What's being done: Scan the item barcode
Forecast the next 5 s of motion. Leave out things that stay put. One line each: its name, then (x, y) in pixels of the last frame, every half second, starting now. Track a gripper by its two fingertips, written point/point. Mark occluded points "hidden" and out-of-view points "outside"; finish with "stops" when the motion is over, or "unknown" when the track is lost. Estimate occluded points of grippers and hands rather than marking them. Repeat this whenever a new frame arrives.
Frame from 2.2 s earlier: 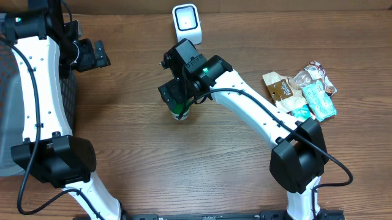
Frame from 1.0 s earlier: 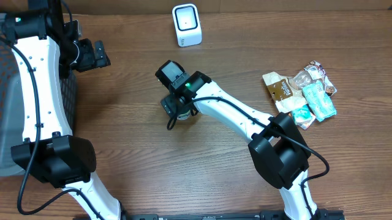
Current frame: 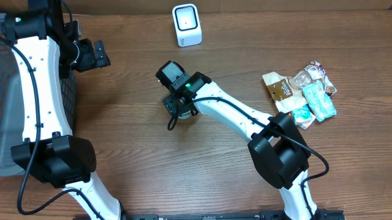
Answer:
jar with green lid: (184, 109) (184, 109) (184, 109) (186, 110) (184, 104) (192, 74) (212, 52) hidden hidden (187, 7) (183, 5)
robot's right gripper: (173, 109)/(189, 97) (173, 109)/(190, 98) (174, 111)/(191, 99) (176, 110)/(190, 100) (175, 111)/(191, 101) (184, 70)/(199, 67) (217, 44)/(226, 49) (204, 60)/(219, 60) (184, 47)/(203, 37) (180, 21)/(194, 6) (181, 15)/(191, 1)

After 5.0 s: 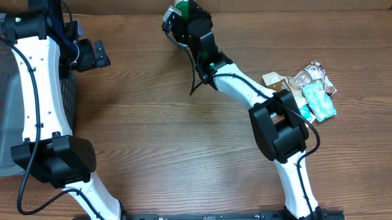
jar with green lid: (183, 5) (185, 6) (187, 8) (186, 11) hidden (219, 105) (263, 108) (284, 105) (290, 105) stops
brown and beige snack pouch: (298, 86) (298, 86) (298, 86) (298, 86) (298, 86) (298, 86) (298, 86) (303, 80) (306, 75) stops
light blue wipes packet: (319, 101) (319, 101) (319, 101) (319, 101) (319, 101) (319, 101) (319, 101) (326, 102) (331, 103) stops
small teal tissue pack: (301, 112) (301, 112) (301, 112) (301, 112) hidden hidden (301, 112) (309, 110) (314, 107) (312, 104) (312, 103)
small orange tissue pack: (303, 119) (303, 119) (303, 119) (303, 119) hidden hidden (303, 119) (308, 117) (312, 117) stops
robot's right gripper: (181, 15)/(191, 1) (184, 13)/outside (185, 18)/(194, 3) (184, 22)/(193, 7) (187, 32)/(203, 15) (215, 105)/(230, 95) (259, 107)/(277, 105) (279, 101)/(298, 102) (282, 100)/(306, 101) (277, 93)/(306, 96) (292, 78)/(330, 79)

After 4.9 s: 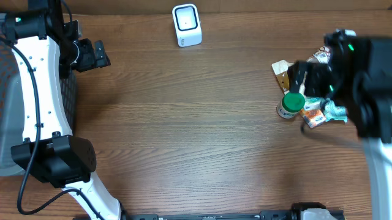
robot's left gripper: (73, 74)/(105, 64) (73, 74)/(105, 64) (72, 74)/(105, 64) (73, 74)/(105, 64) (73, 74)/(105, 64) (73, 74)/(105, 64) (73, 74)/(105, 64) (73, 74)/(105, 64) (86, 62)/(127, 60) (69, 71)/(120, 78) (62, 86)/(111, 89)
robot's right gripper: (290, 72)/(328, 74) (294, 89)/(334, 87) (302, 77)/(343, 74) (287, 110)/(324, 102) (274, 124)/(307, 116) (267, 129)/(298, 120) stops

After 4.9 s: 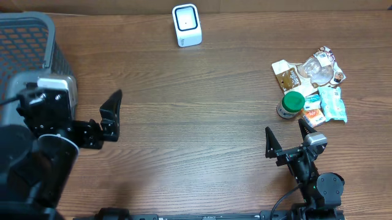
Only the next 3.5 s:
robot's left gripper: (62, 87)/(112, 91) (75, 103)/(120, 106) (92, 121)/(130, 123) (101, 127)/(135, 131) stops

